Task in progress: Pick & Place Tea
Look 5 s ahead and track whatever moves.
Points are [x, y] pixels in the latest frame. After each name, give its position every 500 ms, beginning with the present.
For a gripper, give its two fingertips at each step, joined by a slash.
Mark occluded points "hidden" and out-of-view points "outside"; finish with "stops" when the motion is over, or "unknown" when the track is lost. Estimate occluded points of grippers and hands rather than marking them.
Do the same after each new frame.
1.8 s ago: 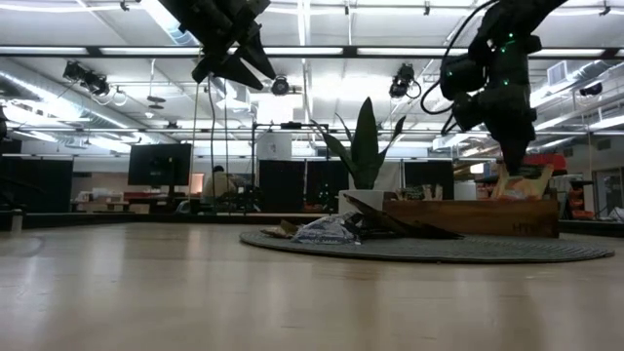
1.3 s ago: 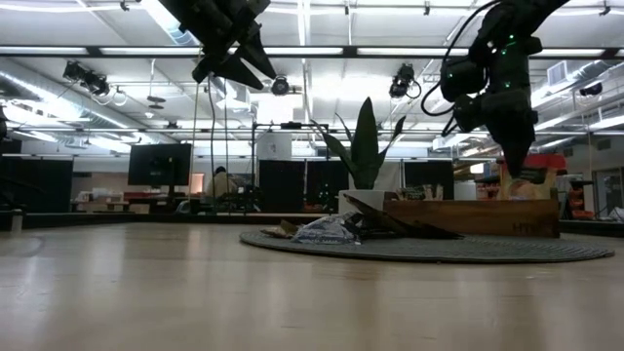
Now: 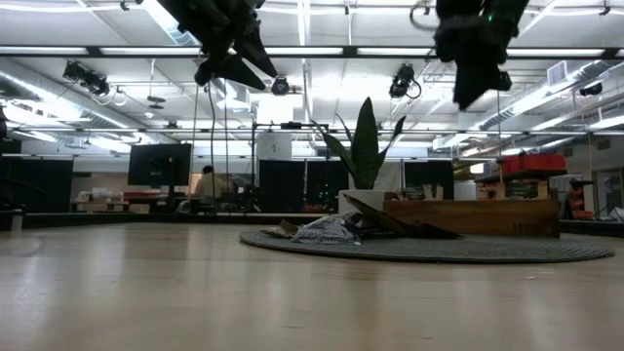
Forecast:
brown tea packet: [287, 230] [287, 230] [287, 230] [287, 230] [287, 230] [298, 208] [301, 203] [304, 178] [310, 126] [316, 69] [322, 12]
robot's left gripper: [265, 89]/[276, 76] [276, 121]/[281, 111] [277, 200]/[289, 190] [279, 209]/[288, 206] [282, 207]/[292, 204] [270, 232]/[282, 234] [271, 233]/[277, 234] [277, 214]/[278, 213] [300, 128]/[300, 127] [330, 84]/[331, 83] outside
robot's right gripper: [453, 101]/[459, 108] [431, 90]/[436, 102] [426, 101]/[431, 114] [428, 100]/[431, 113] [429, 101]/[431, 113] [431, 102]/[432, 114] [431, 102]/[432, 114] [430, 102]/[432, 114] [410, 37]/[409, 55] [386, 8]/[386, 26] outside

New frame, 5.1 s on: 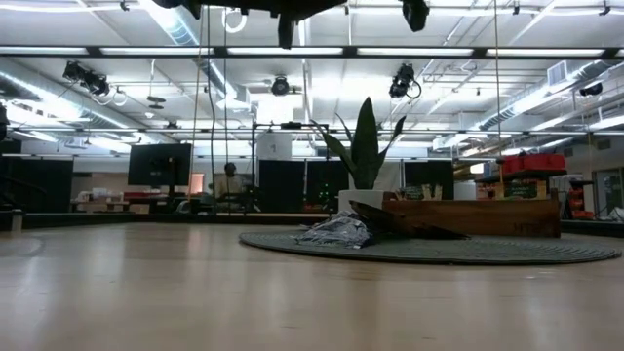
brown tea packet: [324, 1] [327, 4] [330, 7] [332, 8] [333, 7] [372, 54] [411, 101] [418, 149] [417, 172] [415, 190] [415, 197]
robot's left gripper: outside [347, 10]/[347, 8] [343, 25]/[344, 23] [342, 31]/[342, 29] [341, 33]/[342, 28] [321, 62]/[326, 47] [316, 63]/[321, 50] stops
robot's right gripper: outside outside outside outside/[332, 1] [335, 2]/[335, 2] [384, 1]/[384, 1] [415, 96]/[415, 96] [421, 152]/[421, 152] [418, 161]/[418, 161] [415, 182]/[415, 182] [414, 186]/[414, 186]

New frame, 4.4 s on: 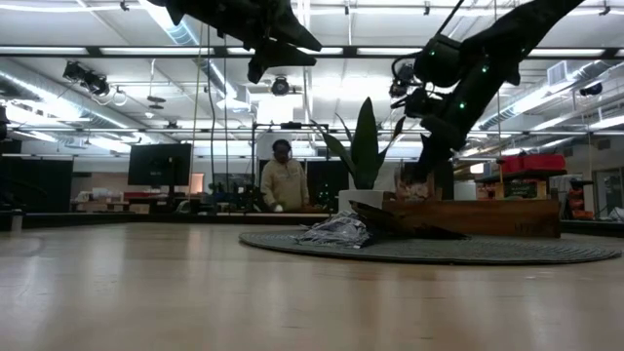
brown tea packet: [415, 188] [414, 196] [418, 203] stops
robot's left gripper: [316, 63]/[321, 49] [316, 64]/[321, 51] [316, 64]/[321, 51] [315, 66]/[320, 52] [294, 124]/[301, 112] [311, 195]/[327, 176] [326, 215]/[344, 196] [322, 224]/[343, 204] [329, 219]/[350, 196] [329, 219]/[350, 195] [337, 223]/[357, 200]
robot's right gripper: [415, 179]/[415, 179] [414, 184]/[415, 184] [415, 191]/[416, 191] [410, 156]/[415, 157] [421, 89]/[427, 95] [428, 70]/[434, 79] stops

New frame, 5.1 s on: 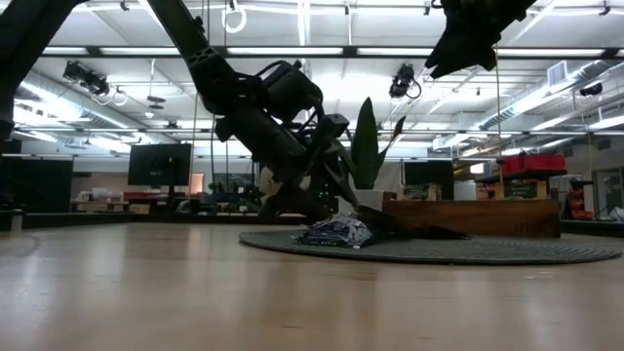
beige tea packet: [359, 217] [360, 214] [361, 174] [352, 80] hidden hidden hidden hidden hidden hidden hidden
robot's left gripper: [338, 223]/[356, 203] [346, 214]/[347, 213] [354, 168]/[354, 168] [341, 48]/[341, 48] outside outside outside outside outside [308, 1]/outside [309, 15]/outside
robot's right gripper: [426, 67]/[431, 77] [426, 68]/[431, 77] [426, 69]/[432, 78] [411, 46]/[417, 60] outside outside outside outside outside [371, 16]/[371, 16] [342, 48]/[342, 48]

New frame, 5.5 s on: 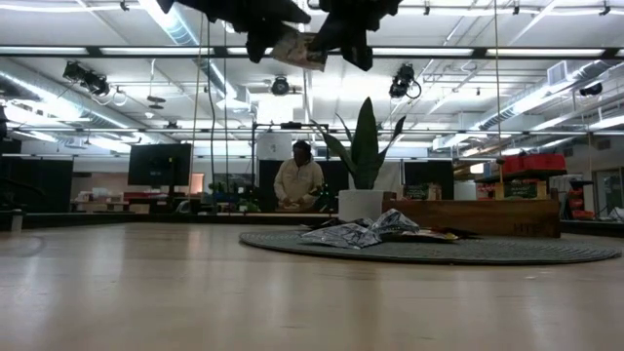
beige tea packet: [299, 49] [303, 53] [306, 56] [312, 28] hidden hidden hidden hidden [382, 12] [406, 92] [411, 161]
robot's left gripper: [309, 42]/[310, 23] [310, 59]/[313, 39] [308, 54]/[309, 52] [308, 42]/[308, 41] outside outside outside outside outside outside outside
robot's right gripper: [313, 50]/[313, 50] [316, 50]/[316, 50] [319, 54]/[319, 54] [332, 12]/[334, 30] outside outside outside outside outside [414, 91]/[414, 91] [413, 156]/[413, 156]

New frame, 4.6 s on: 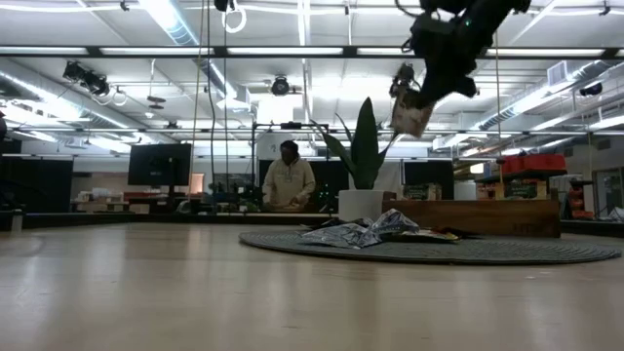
beige tea packet: [412, 112] [410, 174] [411, 179] [411, 185] [411, 191] [411, 196] stops
robot's left gripper: outside outside outside outside outside outside [270, 5]/outside [285, 85]/[291, 72] [291, 178]/[313, 162] [293, 216]/[317, 202] [302, 228]/[326, 213]
robot's right gripper: [417, 109]/[417, 109] [415, 168]/[415, 168] [417, 179]/[417, 179] [415, 180]/[415, 180] [418, 188]/[418, 188] [416, 189]/[421, 192] [428, 125]/[435, 130] [459, 71]/[463, 81] [443, 84]/[447, 96] [440, 87]/[444, 99] [440, 87]/[443, 99]

